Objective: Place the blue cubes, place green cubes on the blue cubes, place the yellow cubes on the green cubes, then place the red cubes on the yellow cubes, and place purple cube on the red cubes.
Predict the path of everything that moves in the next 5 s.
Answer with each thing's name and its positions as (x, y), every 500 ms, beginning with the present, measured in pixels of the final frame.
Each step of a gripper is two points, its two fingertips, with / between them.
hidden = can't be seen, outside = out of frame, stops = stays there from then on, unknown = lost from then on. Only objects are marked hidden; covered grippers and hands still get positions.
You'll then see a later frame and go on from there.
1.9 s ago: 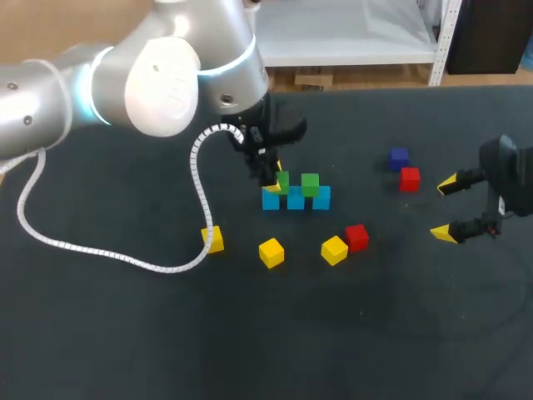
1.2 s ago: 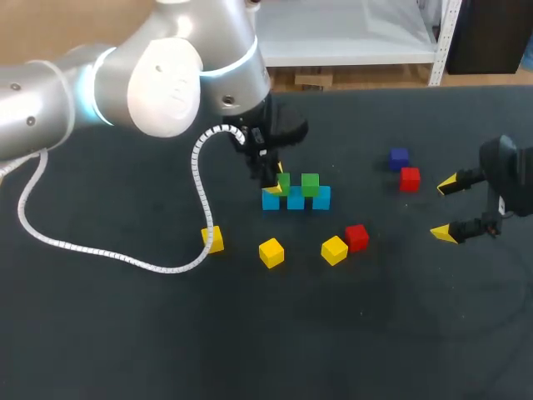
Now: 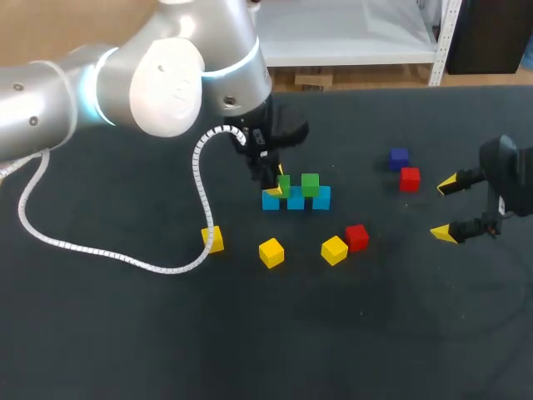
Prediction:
robot's left gripper: (278, 178)/(276, 191) (279, 178)/(277, 190) (278, 178)/(277, 191) (278, 176)/(276, 193) (268, 158)/(267, 193) (232, 159)/(231, 196) (214, 176)/(219, 215) (243, 207)/(264, 247) (257, 220)/(283, 261) (254, 228)/(281, 266) (251, 230)/(275, 268)

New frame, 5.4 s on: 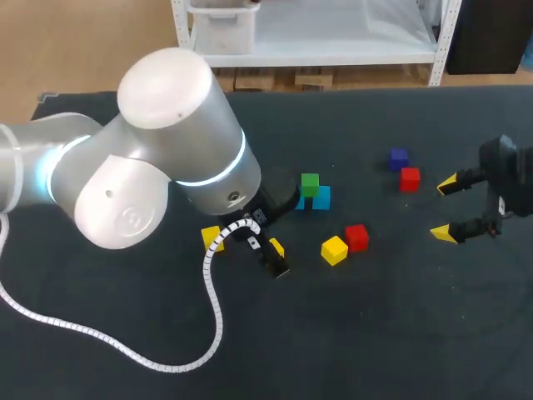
yellow cube: (272, 252) (274, 251) (278, 248) (289, 220) (272, 199) (263, 184) (282, 171) (296, 167) (298, 170) stops
robot's left gripper: (256, 232)/(279, 270) (261, 242)/(275, 265) (269, 243)/(277, 256) (284, 215)/(288, 230) (260, 178)/(259, 193) (256, 172)/(255, 187) (278, 159)/(277, 172) (293, 159)/(292, 171) (293, 161)/(292, 174) stops

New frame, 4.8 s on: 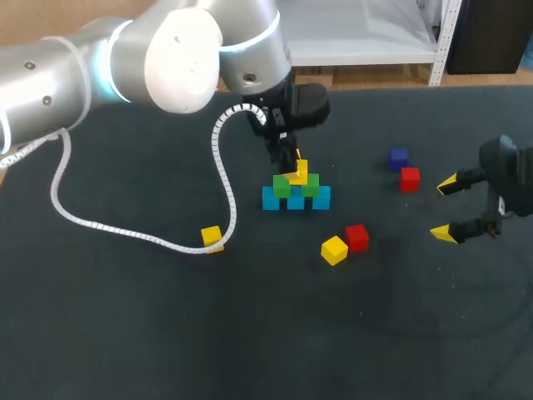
robot's left gripper: (295, 163)/(295, 175) (294, 163)/(293, 175) (294, 164)/(293, 176) (294, 164)/(293, 177) (294, 165)/(293, 177) (294, 163)/(294, 178) (294, 163)/(294, 178) (294, 162)/(293, 178) (293, 161)/(292, 177) (292, 160)/(292, 177) (269, 136)/(273, 171)

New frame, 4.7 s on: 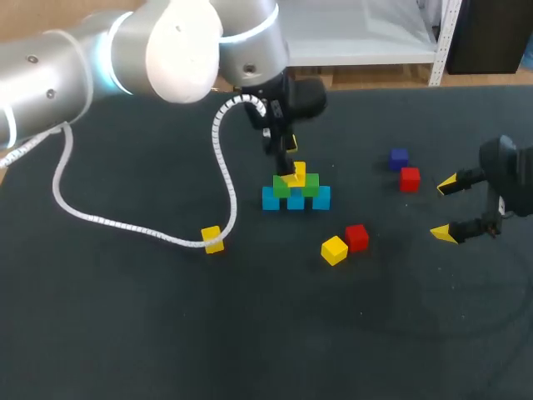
yellow cube: (212, 239) (212, 239) (212, 239) (212, 239) (212, 239) (214, 231) (220, 211) (225, 192) (252, 180) (265, 174) (268, 172)
robot's left gripper: (291, 149)/(292, 177) (249, 143)/(255, 178) (210, 178)/(221, 213) (196, 207)/(203, 246) (203, 220)/(209, 254) (206, 230)/(209, 247) (211, 221)/(214, 234) (220, 182)/(220, 196) (249, 170)/(247, 183) (262, 163)/(260, 176) (268, 161)/(266, 173)

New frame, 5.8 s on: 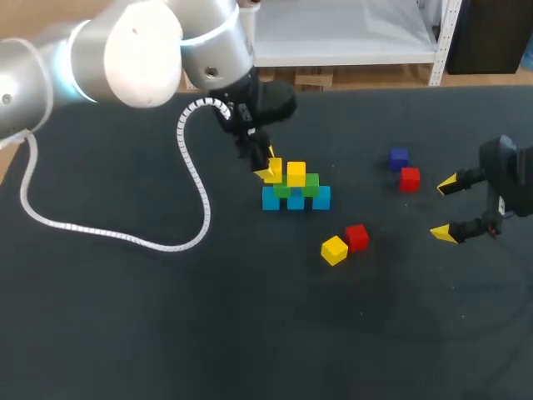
robot's left gripper: (269, 162)/(268, 174) (271, 163)/(270, 175) (272, 163)/(271, 175) (272, 164)/(271, 175) (272, 164)/(271, 175) (273, 164)/(272, 175) (273, 164)/(272, 176) (273, 164)/(272, 176) (273, 163)/(272, 177) (261, 143)/(259, 176) (208, 146)/(202, 180)

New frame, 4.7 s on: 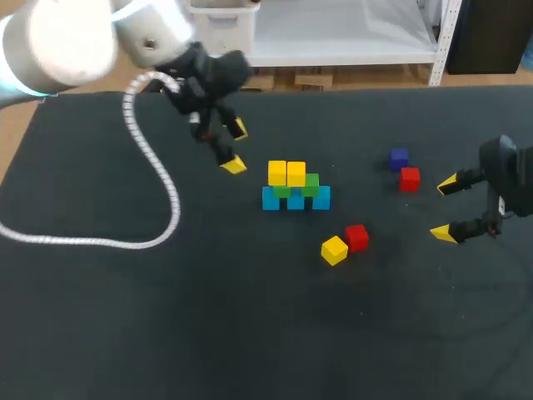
robot's left gripper: (241, 137)/(240, 169) (199, 151)/(190, 187) (187, 152)/(178, 191) stops
robot's right gripper: (435, 232)/(442, 192) (435, 232)/(442, 192) (435, 232)/(442, 192) (435, 232)/(441, 192) (371, 243)/(359, 197) (346, 256)/(313, 217) (350, 254)/(312, 220) (358, 266)/(325, 228) (358, 265)/(325, 227) (350, 260)/(325, 232) (340, 253)/(329, 240)

